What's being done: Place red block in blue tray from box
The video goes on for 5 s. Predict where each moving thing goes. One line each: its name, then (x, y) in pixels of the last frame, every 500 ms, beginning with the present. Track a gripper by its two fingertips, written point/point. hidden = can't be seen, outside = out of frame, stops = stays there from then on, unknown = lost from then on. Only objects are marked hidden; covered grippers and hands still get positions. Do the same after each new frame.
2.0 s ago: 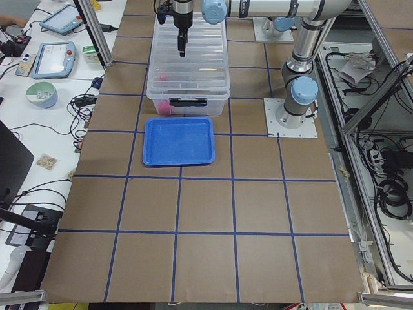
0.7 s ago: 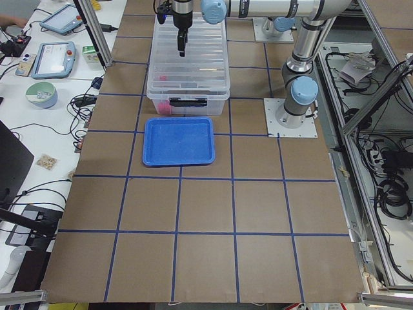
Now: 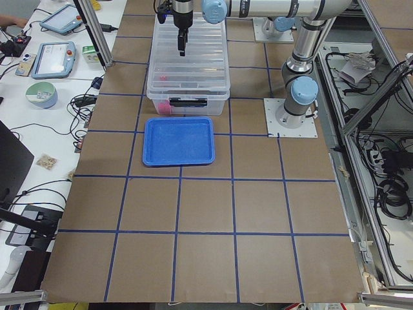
clear plastic box lid: (189, 54) (189, 46) (189, 39) (189, 31) (190, 28) stops
robot's left gripper: (183, 56)/(185, 43) (183, 56)/(185, 44) (183, 56)/(185, 44) (183, 57)/(185, 44) (182, 57)/(185, 44) (182, 57)/(184, 44) (182, 57)/(184, 45) (183, 63)/(187, 50) (187, 87)/(190, 73) (189, 91)/(193, 78) (191, 95)/(194, 81)
robot's right gripper: (190, 17)/(190, 8) (190, 14)/(190, 3) (190, 8)/outside (191, 3)/outside (191, 0)/outside outside outside outside outside stops

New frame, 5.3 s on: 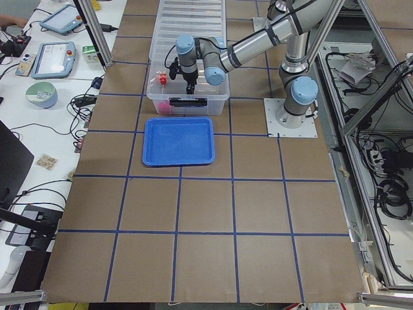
clear plastic box lid: (190, 27) (190, 27) (190, 27) (190, 27) (190, 27) (190, 27) (190, 27) (190, 27) (190, 32) (190, 39) (189, 47)
red block: hidden hidden hidden hidden hidden (183, 75) (179, 97) (175, 124) (176, 138) (178, 145) (178, 145)
robot's left gripper: (193, 98)/(195, 85) (194, 101)/(195, 88) (197, 105)/(198, 92) (197, 103)/(198, 96) (191, 96)/(192, 91) (187, 81)/(187, 76) (182, 97)/(183, 91) (176, 130)/(177, 124) (180, 146)/(181, 140) (174, 133)/(176, 117) (171, 81)/(173, 67)
robot's right gripper: outside outside outside outside outside outside outside outside outside (198, 4)/outside (197, 8)/outside

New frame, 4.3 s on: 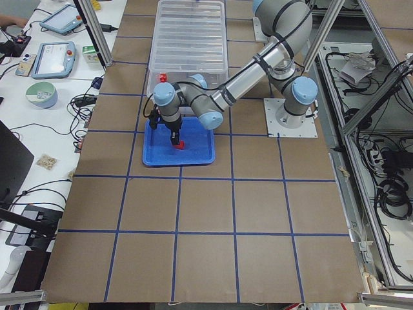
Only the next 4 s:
clear plastic box lid: (190, 36) (189, 44) (189, 52) stops
robot's left gripper: (178, 143)/(179, 130) (169, 100)/(172, 85) (177, 55)/(180, 43) (184, 49)/(188, 36) (185, 52)/(188, 39) stops
robot's right gripper: (198, 2)/outside (197, 7)/outside (197, 11)/(198, 2) (195, 13)/(197, 4) outside outside stops

